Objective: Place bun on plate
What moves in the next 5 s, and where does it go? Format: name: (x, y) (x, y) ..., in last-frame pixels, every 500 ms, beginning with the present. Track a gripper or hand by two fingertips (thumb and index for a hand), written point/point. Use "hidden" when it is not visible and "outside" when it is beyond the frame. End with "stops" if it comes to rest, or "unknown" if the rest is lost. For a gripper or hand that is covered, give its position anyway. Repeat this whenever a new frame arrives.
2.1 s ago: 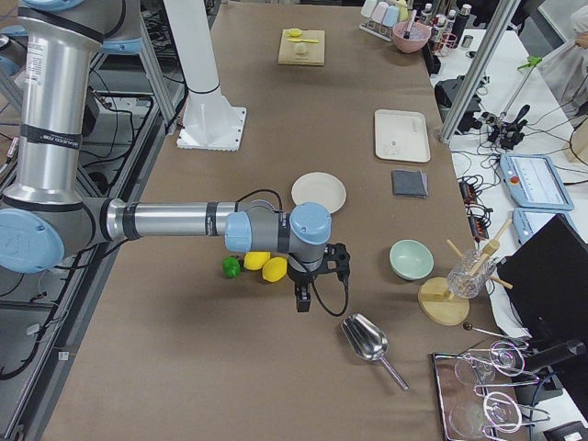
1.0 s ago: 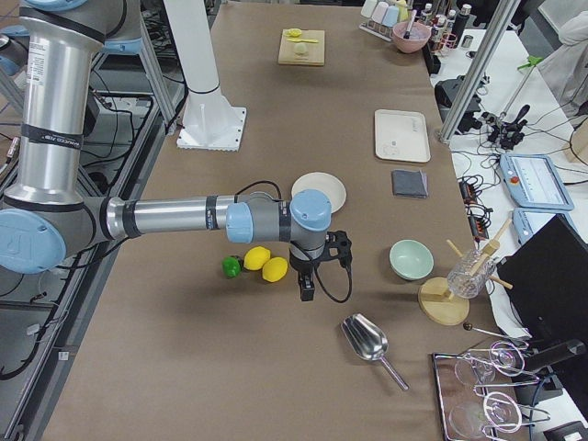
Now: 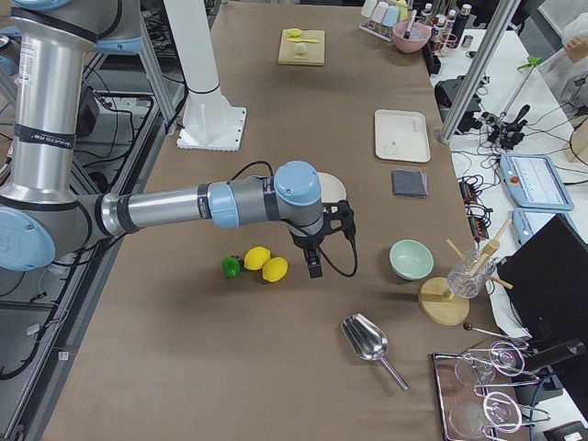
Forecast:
round cream plate: (319, 193) (319, 193) (319, 193) (319, 193) (320, 188) (322, 183) (321, 170) (318, 151) (315, 141) (312, 130) (310, 124)
hand on the left: (571, 43)/(566, 47) (568, 47)/(564, 51) (568, 41)/(565, 42) (570, 17)/(574, 10) (562, 21)/(563, 14) (553, 25)/(551, 18) (546, 39)/(542, 37) (540, 60)/(536, 64) stops
robot's right gripper: (310, 241)/(316, 272) (314, 235)/(319, 265) (316, 224)/(318, 250) (315, 213)/(315, 235) (314, 210)/(313, 225) (313, 204)/(312, 215) (315, 186)/(315, 187) (314, 167)/(314, 168) (309, 141)/(309, 142) (304, 135)/(304, 136) (316, 125)/(313, 136)

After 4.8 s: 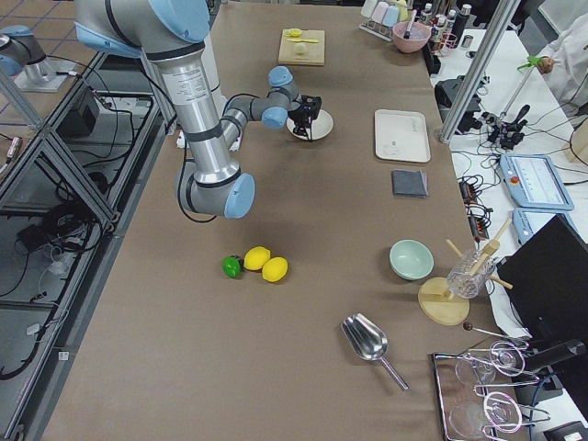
small pale bun: (300, 49) (300, 49) (300, 49) (300, 49) (302, 50) (307, 54) (311, 58) (316, 68) (321, 80) (317, 104) (312, 125)
robot's left gripper: outside/(339, 4) (337, 10)/(332, 16) (313, 29)/(309, 35) (303, 42)/(299, 48) (304, 48)/(301, 52) (303, 49)/(302, 51) (308, 55)/(307, 56) (322, 75)/(321, 76) (321, 103)/(321, 104) (320, 116)/(320, 118) (312, 119)/(312, 125)
robot's right gripper: (308, 130)/(306, 136) (331, 121)/(326, 138) (343, 134)/(340, 155) (342, 138)/(341, 159) (342, 139)/(341, 160) (342, 139)/(341, 160) (342, 139)/(340, 160) (339, 157)/(338, 178) (329, 204)/(330, 230) (310, 251)/(312, 282) (298, 264)/(297, 296)

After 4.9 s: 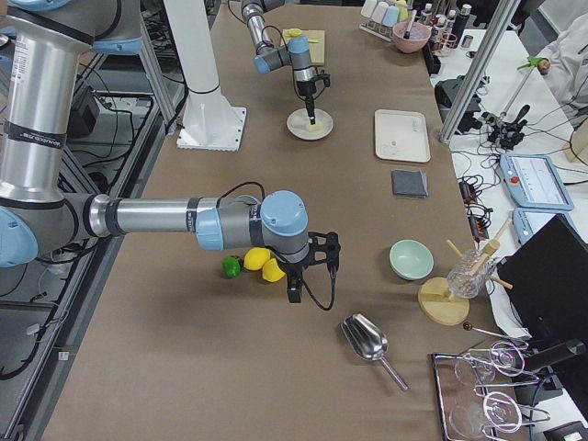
robot's left gripper: (313, 120)/(313, 125) (318, 104)/(319, 110) (327, 55)/(324, 66) outside/(337, 6) outside outside outside outside stops
robot's right gripper: (298, 263)/(298, 295) (296, 265)/(295, 297) (294, 267)/(292, 299) (293, 269)/(291, 302) stops

